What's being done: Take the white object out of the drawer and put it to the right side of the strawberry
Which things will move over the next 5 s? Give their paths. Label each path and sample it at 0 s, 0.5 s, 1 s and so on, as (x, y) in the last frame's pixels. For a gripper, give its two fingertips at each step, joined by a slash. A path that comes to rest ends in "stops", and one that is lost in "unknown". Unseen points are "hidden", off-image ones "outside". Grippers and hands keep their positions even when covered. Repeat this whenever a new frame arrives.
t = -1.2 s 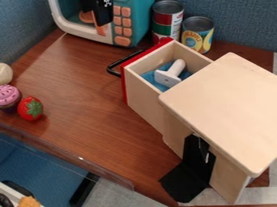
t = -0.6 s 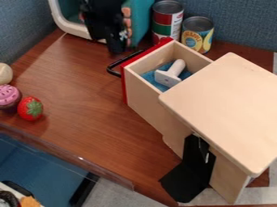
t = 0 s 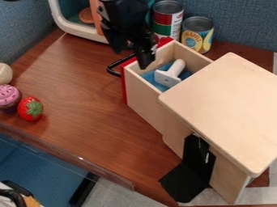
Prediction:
white T-shaped plastic piece: (170, 73) (170, 73) (170, 73) (170, 73) (170, 74) (170, 74) (170, 74) (165, 75) (162, 79) (151, 61) (114, 48)
wooden drawer with red front: (162, 86) (162, 86) (162, 86) (162, 86) (162, 86) (162, 86) (162, 86) (158, 84) (156, 86) stops
black robot gripper: (117, 52)/(143, 68) (135, 55)/(162, 68) (150, 64)/(180, 77) (162, 67)/(188, 79) (169, 68)/(193, 80) (169, 68)/(194, 79) (169, 67)/(194, 79) (162, 71)/(186, 84) (161, 74)/(177, 84) (151, 57)/(165, 64) (115, 42)/(129, 49)

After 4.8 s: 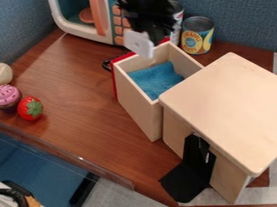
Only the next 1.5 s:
white T-shaped plastic piece: (141, 41) (82, 64) (59, 115) (75, 121)
black robot gripper: (142, 38)/(156, 45) (83, 57)/(97, 64) (59, 111)/(71, 119) (74, 120)/(85, 127)

